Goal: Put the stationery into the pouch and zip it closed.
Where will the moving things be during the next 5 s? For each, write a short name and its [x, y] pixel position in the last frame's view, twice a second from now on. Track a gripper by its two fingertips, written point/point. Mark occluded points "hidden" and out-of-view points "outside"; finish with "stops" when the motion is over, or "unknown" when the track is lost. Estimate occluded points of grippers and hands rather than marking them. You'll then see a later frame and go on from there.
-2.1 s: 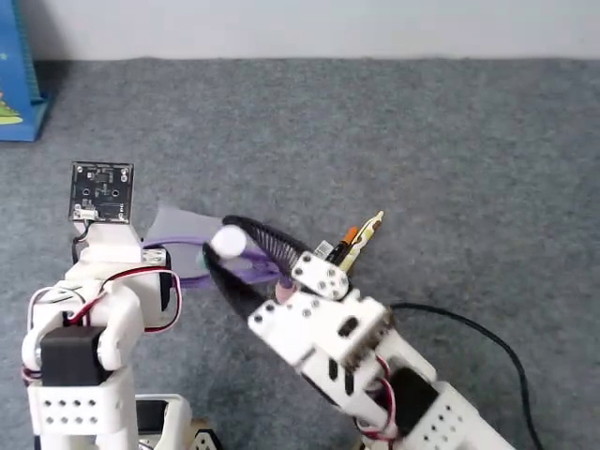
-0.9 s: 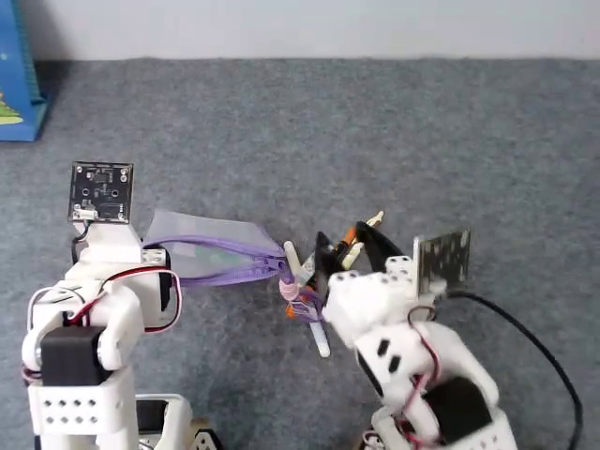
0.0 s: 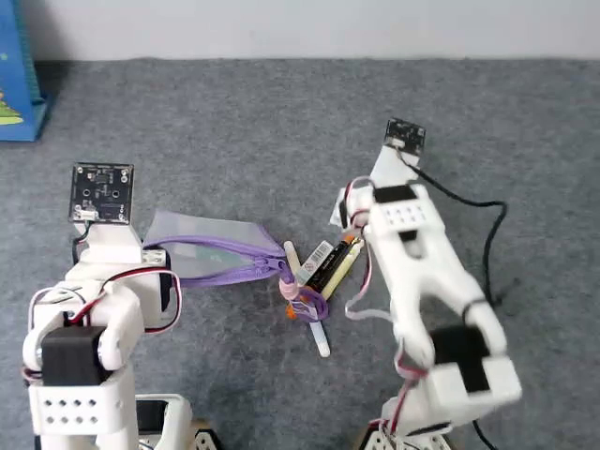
yellow pen: [349, 260] [349, 260] [352, 276] [365, 272] [346, 269] [305, 267] [251, 207] [247, 227] [244, 254] [236, 249] [246, 233]
right gripper: [354, 231]/[385, 234] [361, 221]/[386, 228] [366, 231]/[377, 234] [378, 221]/[389, 224] [359, 221]/[372, 221] [320, 229]/[336, 223] [259, 179]/[273, 171] [256, 203]/[269, 193] [255, 224]/[267, 215] [244, 210]/[257, 202] [250, 201]/[262, 192]

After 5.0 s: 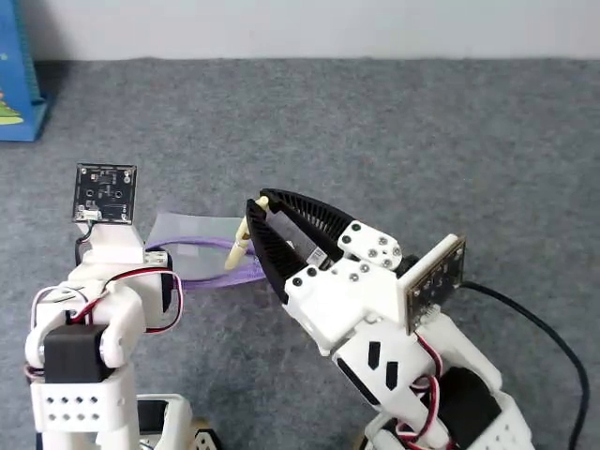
yellow pen: [246, 233] [212, 266] [210, 258] stops
black marker with orange ends: [322, 271] [322, 271] [322, 271] [322, 271] [322, 271] [322, 271] [329, 283] [336, 297] [343, 303] [349, 305] [364, 302]
right gripper: [250, 201]/[262, 192] [241, 228]/[266, 203] [295, 221]/[305, 213] [336, 244]/[355, 240] [342, 245]/[365, 244] [340, 238]/[365, 241] [342, 245]/[363, 249] [346, 255]/[363, 259] [352, 262]/[366, 266] [354, 264]/[368, 267] [364, 260]/[379, 263]

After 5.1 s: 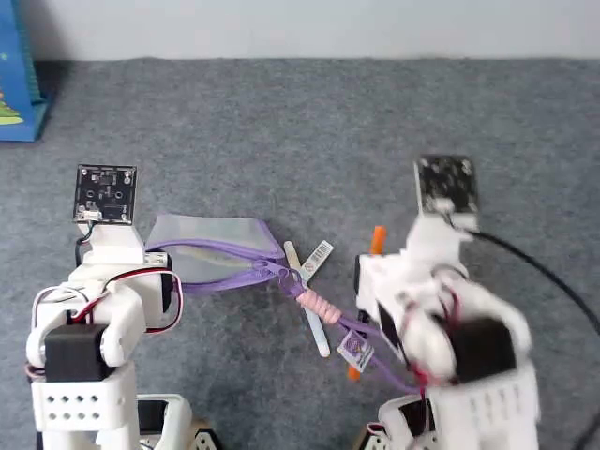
black marker with orange ends: [367, 302] [339, 285] [311, 269] [281, 257] [251, 246] [231, 247] [219, 254] stops
right gripper: [366, 260]/[382, 262] [339, 255]/[356, 250] [313, 249]/[331, 238] [279, 241]/[300, 228] [244, 232]/[266, 220] [225, 237]/[245, 220] [245, 247]/[265, 226] [323, 252]/[334, 245] [342, 255]/[358, 252] [330, 254]/[354, 251] [308, 248]/[334, 247]

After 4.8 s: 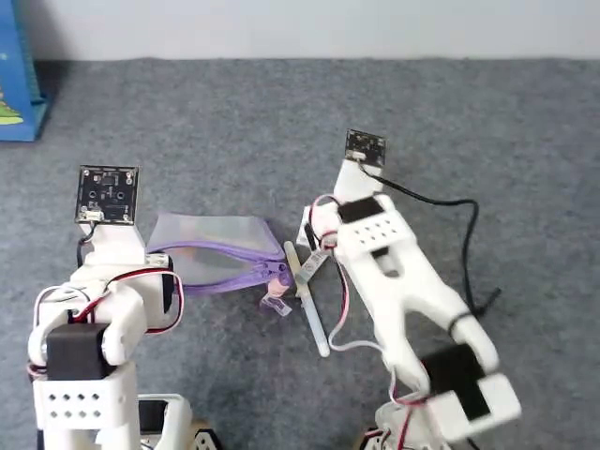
pale green eraser with barcode sleeve: [314, 262] [314, 262] [324, 269] [346, 286] [346, 286] [353, 282] [363, 275] [336, 255] [274, 239] [224, 254] [220, 259]
right gripper: [313, 248]/[340, 247] [300, 247]/[325, 246] [332, 246]/[350, 253] [356, 259]/[376, 264] [344, 271]/[366, 277] [345, 272]/[367, 277] [356, 266]/[376, 268] [321, 254]/[349, 248] [257, 242]/[282, 226] [207, 260]/[227, 237] [204, 264]/[224, 241]

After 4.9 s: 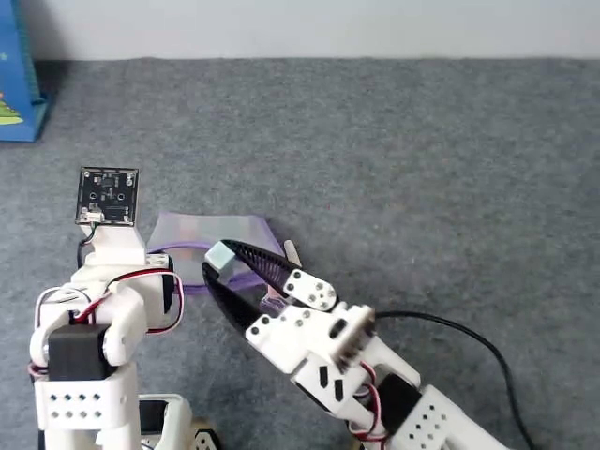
translucent pouch with purple zipper: [216, 253] [216, 253] [213, 252] [207, 253] [187, 254] [169, 255] [171, 254] [187, 250] [204, 247] [212, 247] [218, 247]
black marker with orange ends: [216, 255] hidden hidden hidden hidden hidden hidden hidden [210, 234] [215, 234] [222, 234]
cream and pale blue pen: [307, 298] [307, 298] [307, 298] [307, 298] [307, 298] [307, 298] [314, 301] [330, 309] [346, 317] [324, 299] [293, 273]
left gripper: [147, 269]/[155, 269] [149, 269]/[156, 269] [148, 269]/[155, 269] [141, 270]/[149, 270] [120, 272]/[128, 272] [103, 275]/[110, 274] [107, 275]/[114, 274] [125, 272]/[133, 272] [144, 270]/[151, 269] [151, 268]/[158, 268] [156, 268]/[163, 268]
right gripper: [204, 264]/[223, 242] [204, 262]/[225, 235] [233, 258]/[257, 235] [304, 251]/[332, 245] [330, 260]/[360, 257] [304, 273]/[333, 266] [295, 276]/[318, 270] [314, 278]/[333, 273] [334, 280]/[349, 277] [316, 266]/[333, 258] [288, 249]/[311, 234]

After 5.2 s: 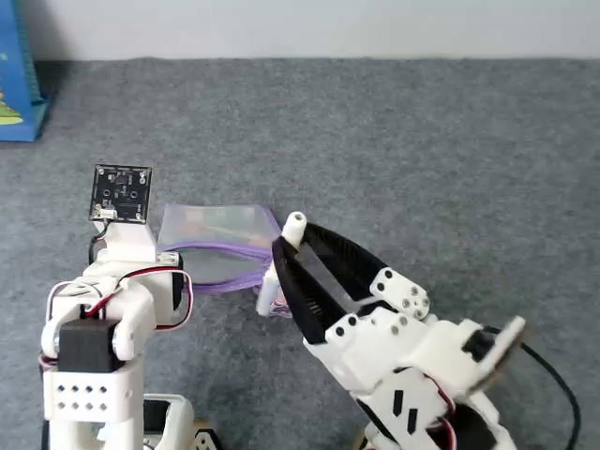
cream and pale blue pen: [280, 263] [258, 249] [236, 234] [227, 251] [225, 261] [219, 253] hidden hidden hidden hidden hidden
right gripper: [277, 242]/[302, 224] [255, 234]/[278, 219] [233, 226]/[255, 213] [247, 250]/[268, 231] [270, 269]/[280, 263] [254, 275]/[260, 270] [274, 274]/[282, 269] [310, 278]/[323, 276] [317, 291]/[324, 287] [306, 296]/[313, 292] [281, 303]/[289, 298]

